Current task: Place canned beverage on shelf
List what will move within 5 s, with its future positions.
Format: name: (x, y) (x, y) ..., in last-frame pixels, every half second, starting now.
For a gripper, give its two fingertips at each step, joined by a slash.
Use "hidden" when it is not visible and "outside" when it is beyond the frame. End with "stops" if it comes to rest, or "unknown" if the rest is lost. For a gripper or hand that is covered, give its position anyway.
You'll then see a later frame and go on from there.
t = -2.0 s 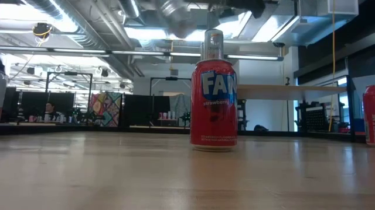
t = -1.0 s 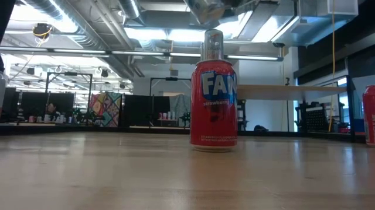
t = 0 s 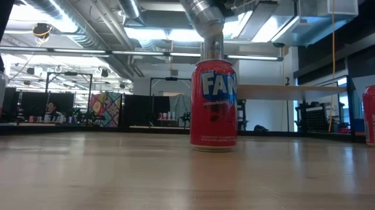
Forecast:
slim silver can: (201, 9) hidden (241, 27) (234, 49) (232, 61) stops
robot's left gripper: (184, 4)/outside outside outside outside outside outside outside outside outside outside outside
robot's right gripper: outside/(189, 3) outside (237, 18)/(236, 26) (231, 43)/(229, 50) (228, 57)/(226, 62) (227, 61)/(225, 66) (228, 53)/(225, 62) (230, 30)/(229, 39) outside outside outside

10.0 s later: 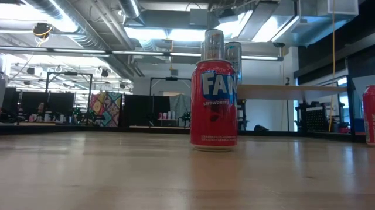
slim silver can: hidden hidden (268, 6) (250, 33) (246, 41) (243, 49) (239, 58) stops
robot's right gripper: outside outside outside/(262, 4) (245, 24)/(246, 34) (232, 34)/(234, 41) (238, 45)/(239, 51) (233, 53)/(236, 59) (231, 56)/(234, 64) (231, 44)/(236, 54) (255, 11)/(258, 24) outside

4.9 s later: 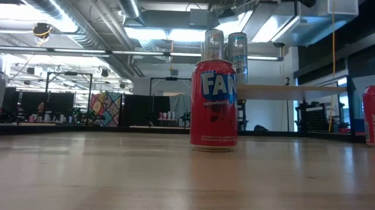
red Fanta can: (374, 115) (374, 115) (374, 115) (374, 115) (374, 115) (374, 115) (374, 115) (360, 100) (320, 69) (311, 96) (312, 111)
robot's right gripper: outside (325, 13)/(319, 30) (356, 48)/(350, 57) (374, 68)/(368, 73) outside/(369, 74) outside outside outside (334, 37)/(330, 47) (331, 71)/(327, 74) (322, 87)/(323, 89)

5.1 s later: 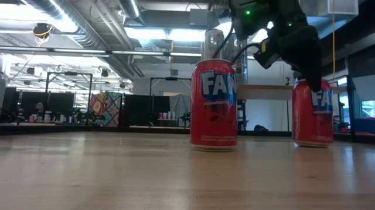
red Fanta can: (312, 113) (312, 113) (312, 113) (312, 113) (311, 109) (303, 82) (286, 37) (269, 55) (258, 66) (255, 68) (254, 69)
robot's right gripper: (321, 88)/(322, 90) (305, 46)/(307, 59) (314, 44)/(320, 63) (304, 68)/(311, 84) (312, 91)/(315, 97) (303, 59)/(308, 66) (287, 15)/(296, 21) (264, 40)/(274, 42) (255, 57)/(264, 59) (252, 61)/(261, 64) (250, 56)/(264, 60)

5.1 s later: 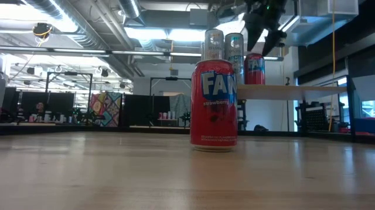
red Fanta can: (214, 106) (214, 106) (214, 106) (214, 106) (212, 106) (207, 106) (203, 106) (207, 93) (216, 71) (232, 55) (257, 47)
robot's left gripper: outside outside (145, 15)/outside (156, 73)/(163, 54) (178, 95)/(192, 86) (178, 94)/(193, 87) (158, 93)/(169, 88) (155, 93)/(165, 87) (152, 90)/(160, 81) (141, 34)/(147, 10) (140, 33)/(148, 7)
robot's right gripper: (251, 50)/(265, 55) outside/(265, 7) outside/(256, 2) (253, 18)/(245, 47) (240, 78)/(240, 86) (230, 68)/(227, 86) (207, 37)/(210, 58) (195, 77)/(200, 90) (191, 77)/(196, 85) (239, 3)/(239, 24) (266, 13)/(271, 18)

